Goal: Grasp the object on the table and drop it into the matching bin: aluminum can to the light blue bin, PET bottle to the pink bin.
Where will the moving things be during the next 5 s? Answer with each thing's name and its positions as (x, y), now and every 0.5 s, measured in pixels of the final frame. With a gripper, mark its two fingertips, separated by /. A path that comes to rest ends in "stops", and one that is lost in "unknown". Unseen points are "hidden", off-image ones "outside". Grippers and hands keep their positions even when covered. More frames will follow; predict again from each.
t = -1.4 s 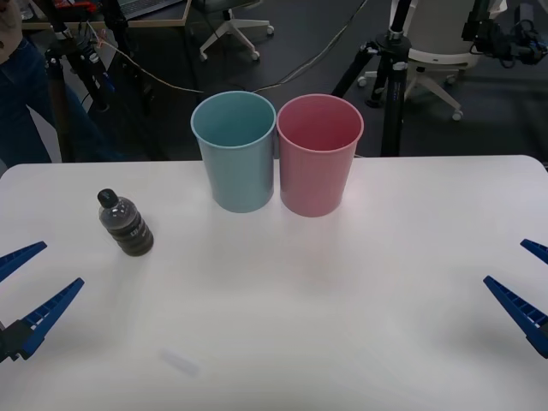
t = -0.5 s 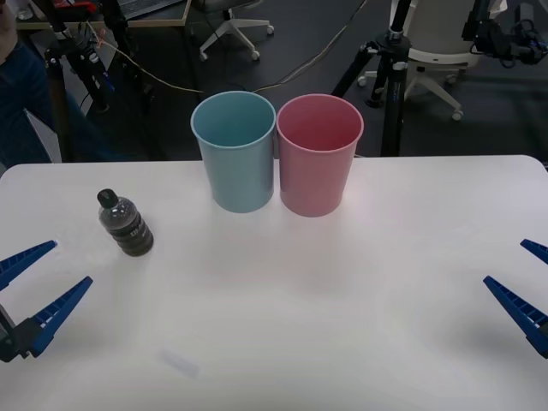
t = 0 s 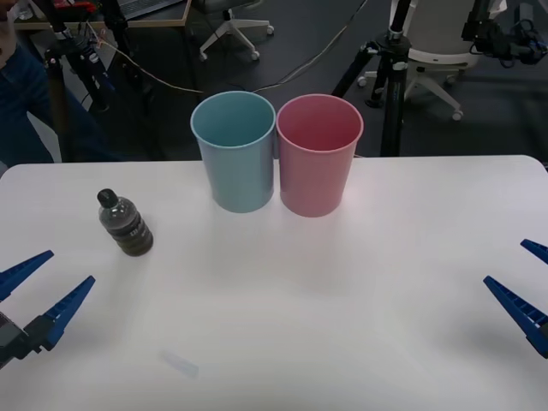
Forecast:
PET bottle with black cap: (127, 224) (127, 224) (127, 224) (127, 224) (127, 224) (127, 224) (127, 224) (127, 224) (128, 221) (118, 229) (115, 243)
robot's left gripper: (89, 279)/(51, 255) (102, 277)/(60, 258) (110, 263)/(70, 246) (129, 252)/(90, 234) (142, 246)/(104, 229) (143, 232)/(104, 217) (156, 227)/(118, 213) (149, 218)/(128, 211) (145, 216)/(135, 212) (136, 222)/(126, 218) (134, 237)/(124, 232)

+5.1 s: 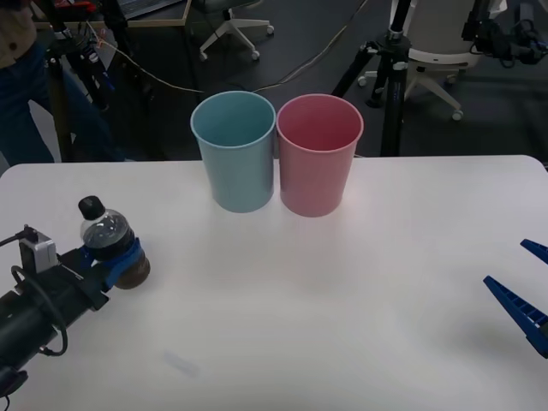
PET bottle with black cap: (115, 245) (125, 225) (135, 204) (155, 173) (198, 120) (240, 66) (274, 34) (298, 25) (317, 38) (324, 48) (329, 54)
robot's left gripper: (135, 238)/(125, 233) (137, 231)/(126, 223) (148, 212)/(137, 203) (181, 176)/(170, 166) (220, 115)/(209, 105) (267, 69)/(256, 60) (300, 30)/(288, 23) (319, 26)/(307, 20) (336, 39)/(324, 33) (342, 51)/(330, 44) (350, 58)/(338, 52)

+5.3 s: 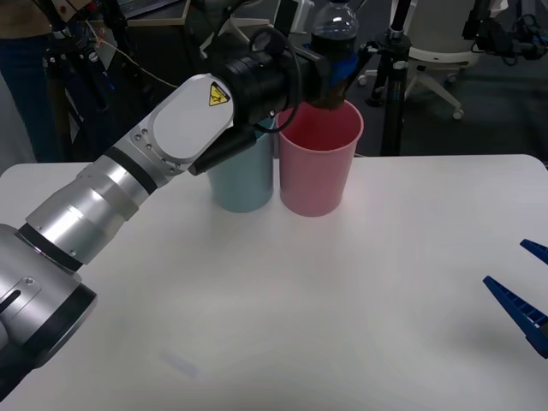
PET bottle with black cap: (331, 52) (321, 117) (313, 167) (314, 173) stops
robot's left gripper: (353, 55)/(336, 47) (369, 57)/(320, 36) (369, 56)/(321, 37) (352, 54)/(306, 33) (331, 67)/(290, 42) (298, 89)/(261, 59) (247, 120)/(213, 85) (183, 145)/(153, 108) (129, 170)/(97, 136) (92, 208)/(57, 179) (91, 258)/(55, 224)

